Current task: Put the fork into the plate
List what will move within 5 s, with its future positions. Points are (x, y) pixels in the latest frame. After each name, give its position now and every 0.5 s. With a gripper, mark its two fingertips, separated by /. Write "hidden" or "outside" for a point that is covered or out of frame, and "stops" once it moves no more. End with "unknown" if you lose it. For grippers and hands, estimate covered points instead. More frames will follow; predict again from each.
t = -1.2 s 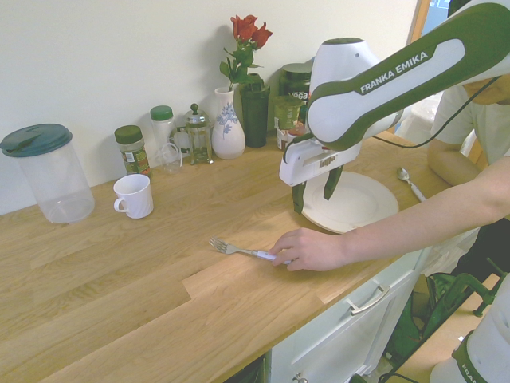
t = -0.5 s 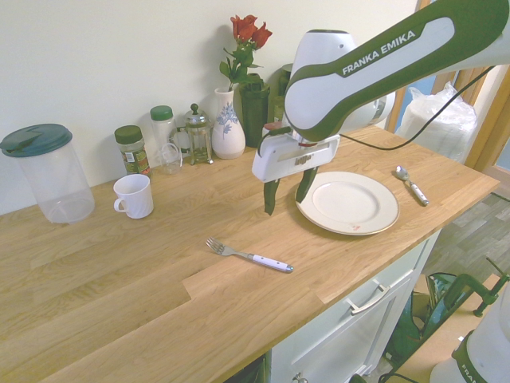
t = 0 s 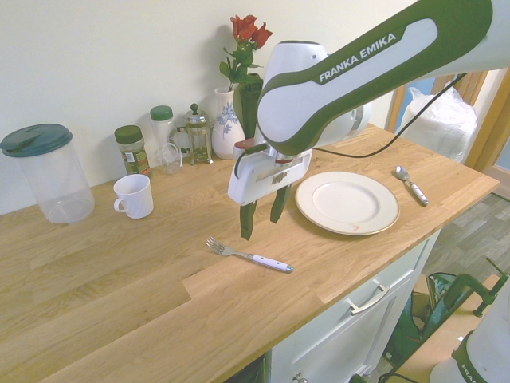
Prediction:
fork with white handle: (250, 256) (250, 256) (250, 256) (250, 256) (250, 256) (251, 258) (249, 258) (251, 223) (281, 199) (322, 190) (328, 196)
robot gripper: (246, 239)/(273, 222) (247, 256)/(269, 234) (257, 269)/(274, 243) (262, 278)/(276, 249) (267, 277)/(277, 256) (273, 274)/(278, 264) (273, 271)/(277, 264) (274, 237)/(278, 230) (303, 214)/(307, 208) (344, 205)/(349, 199) (348, 211)/(352, 206)

